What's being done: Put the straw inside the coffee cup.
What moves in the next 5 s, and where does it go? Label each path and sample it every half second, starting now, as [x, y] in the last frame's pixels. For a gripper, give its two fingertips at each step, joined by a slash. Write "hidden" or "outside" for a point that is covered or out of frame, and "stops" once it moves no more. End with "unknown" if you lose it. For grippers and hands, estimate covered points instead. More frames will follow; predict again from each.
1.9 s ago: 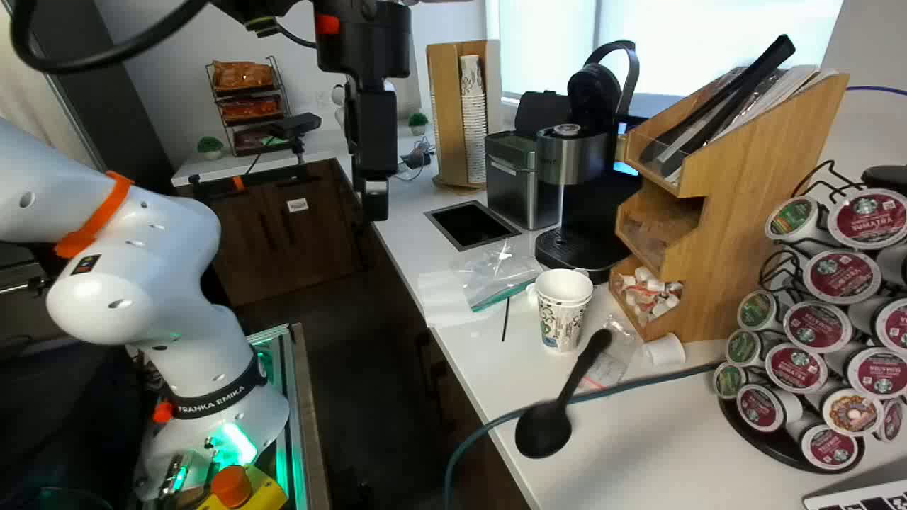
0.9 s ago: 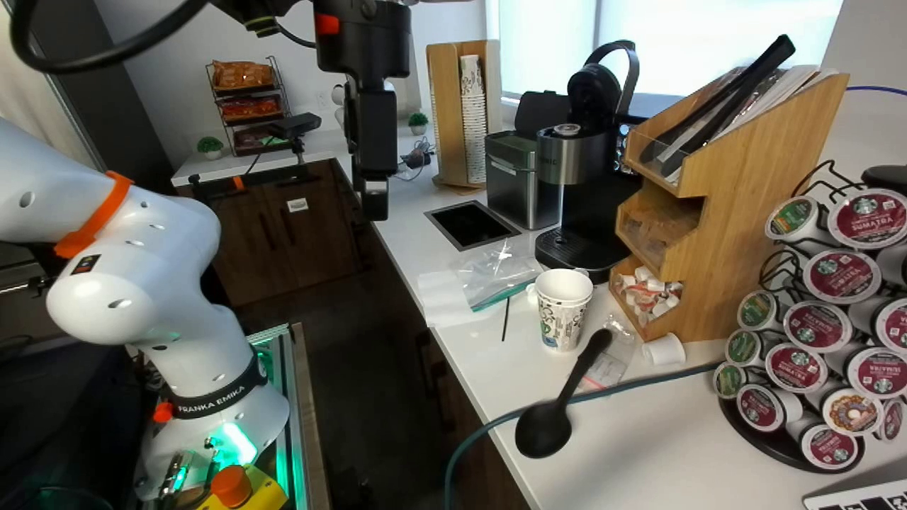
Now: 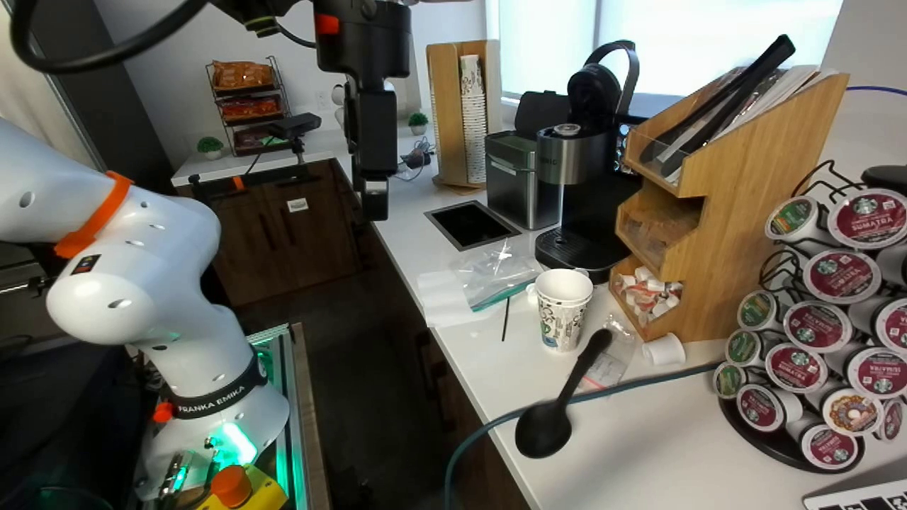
gripper: [374, 220]/[363, 194] [400, 213]/[376, 194] [463, 232]/[419, 222] [480, 233]/[431, 227] [509, 252]/[457, 260] [512, 249]/[460, 258] [523, 247]/[472, 258] [531, 260]/[485, 272] [510, 267]/[462, 274] [519, 278]/[475, 283] [514, 289]/[471, 290]

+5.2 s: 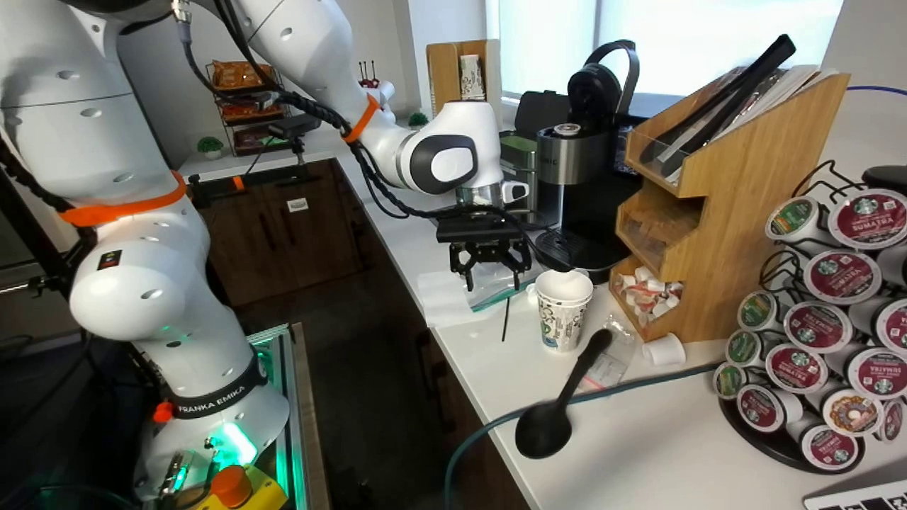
thin black straw: [506, 319] [506, 319] [506, 319] [506, 319] [513, 317] [505, 311] [469, 294] [423, 273] [424, 274] [447, 280] [477, 272]
gripper: [516, 289]/[473, 290] [521, 300]/[478, 302] [523, 313]/[495, 314] [527, 316]/[500, 316] [516, 317]/[513, 317] [513, 312]/[511, 312] [475, 306]/[473, 306] [418, 272]/[417, 272] [425, 272]/[423, 272] [442, 284]/[438, 284] [474, 266]/[470, 266]

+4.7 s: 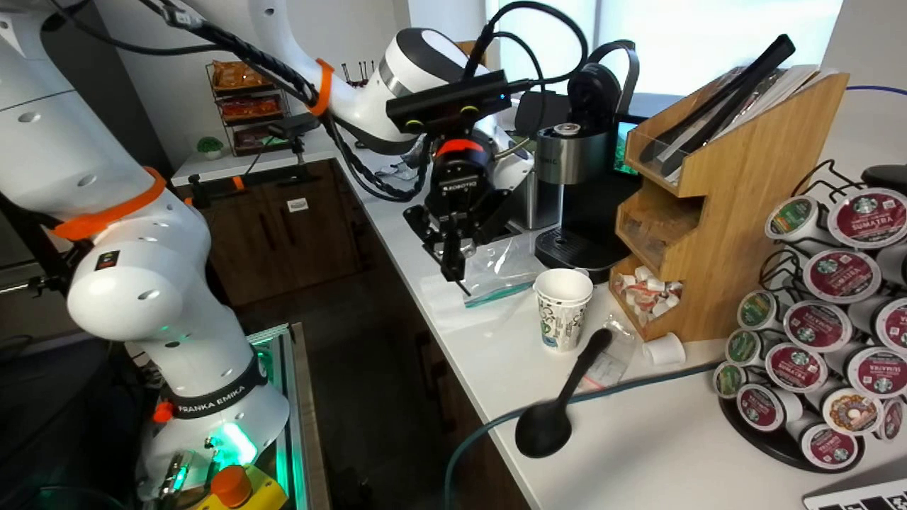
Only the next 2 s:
thin black straw: [456, 281] [487, 267] [525, 251] [571, 230] [570, 233]
gripper: [458, 274]/[454, 274] [478, 262]/[474, 263] [544, 247]/[540, 248] [573, 224]/[571, 225] [574, 227]/[572, 228]

